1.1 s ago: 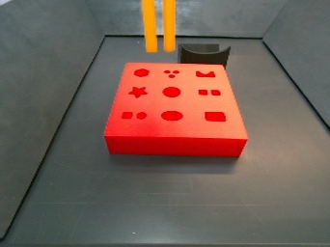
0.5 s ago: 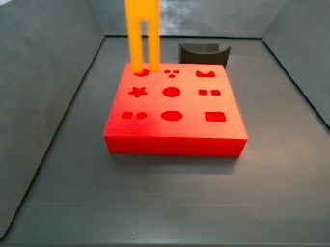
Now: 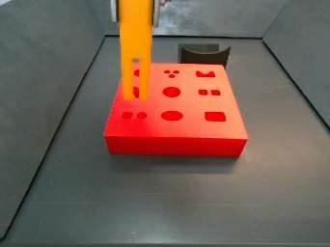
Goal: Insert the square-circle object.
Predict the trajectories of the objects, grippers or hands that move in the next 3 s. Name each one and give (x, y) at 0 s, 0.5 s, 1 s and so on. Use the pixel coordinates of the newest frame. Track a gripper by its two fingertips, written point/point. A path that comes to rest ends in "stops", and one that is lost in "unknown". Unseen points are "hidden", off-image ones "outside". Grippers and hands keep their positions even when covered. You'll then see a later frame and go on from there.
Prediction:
orange square-circle peg: (136, 43) (136, 52) (133, 59) (131, 67) (130, 77) (131, 89) (132, 96)
robot gripper: (117, 22)/(155, 27) (117, 32)/(155, 36) (115, 41)/(152, 44) (113, 50)/(149, 52) (113, 60)/(147, 63) (115, 74)/(147, 76) (115, 81)/(147, 84)

